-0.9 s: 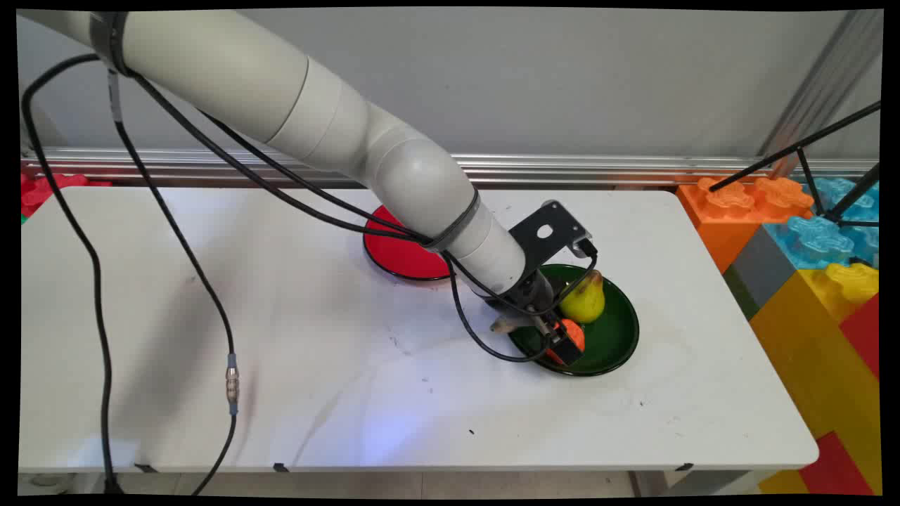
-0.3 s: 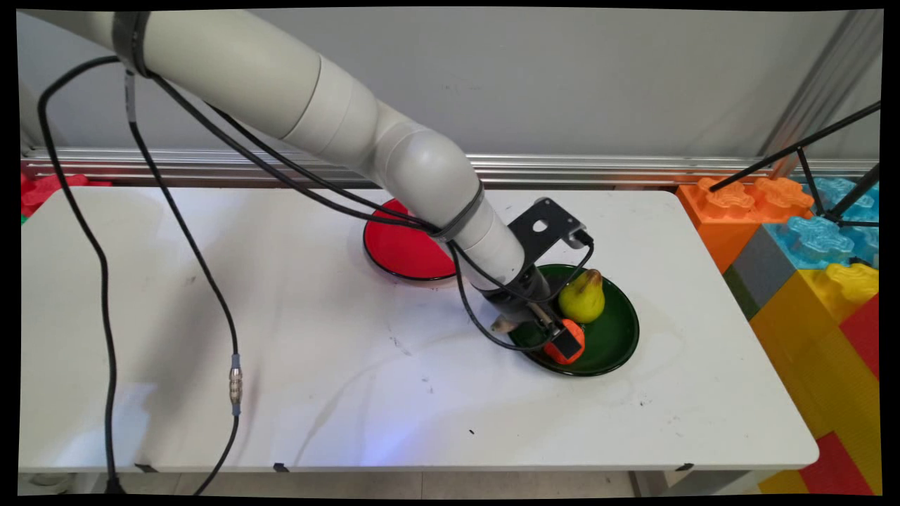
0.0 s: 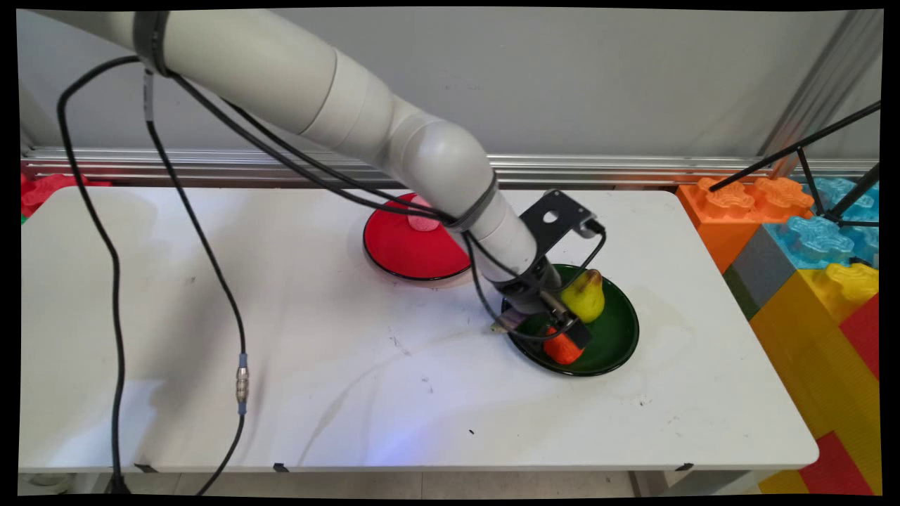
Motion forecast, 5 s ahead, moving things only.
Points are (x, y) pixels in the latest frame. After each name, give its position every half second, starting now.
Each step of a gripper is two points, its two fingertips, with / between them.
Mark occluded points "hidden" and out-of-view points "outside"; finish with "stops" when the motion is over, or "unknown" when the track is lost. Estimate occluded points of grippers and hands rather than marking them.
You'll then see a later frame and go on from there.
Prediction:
orange toy fruit: (564, 342) (564, 342) (564, 342) (567, 344) (570, 346) (573, 347) (588, 323) (593, 300) (576, 288) (530, 289) (477, 299)
robot gripper: (584, 343)/(571, 311) (601, 338)/(575, 313) (605, 343)/(574, 322) (602, 345)/(573, 326) (599, 348)/(573, 330) (598, 348)/(573, 333) (615, 321)/(590, 307) (621, 296)/(595, 283) (602, 283)/(579, 271) (548, 287)/(534, 272) (486, 298)/(484, 283)

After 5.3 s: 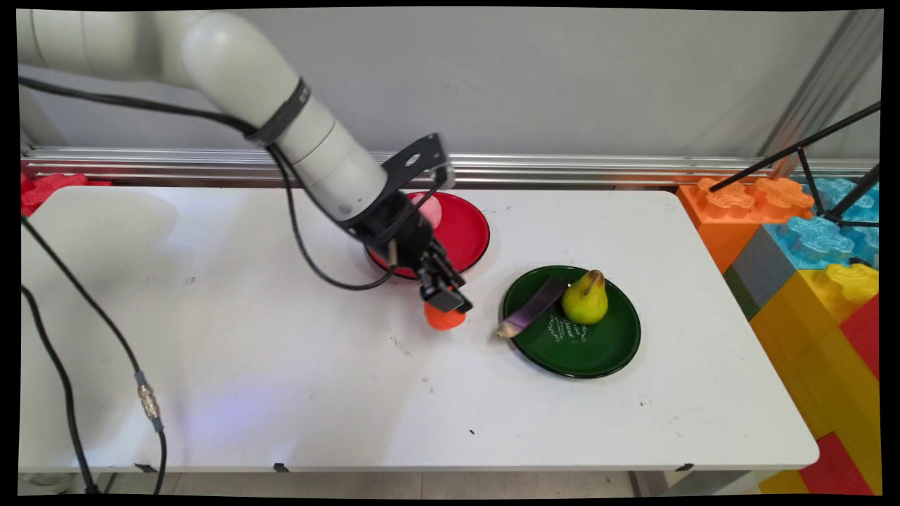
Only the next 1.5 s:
orange toy fruit: (446, 308) (423, 320) stops
robot gripper: (449, 308)/(456, 292) (422, 322)/(436, 306) stops

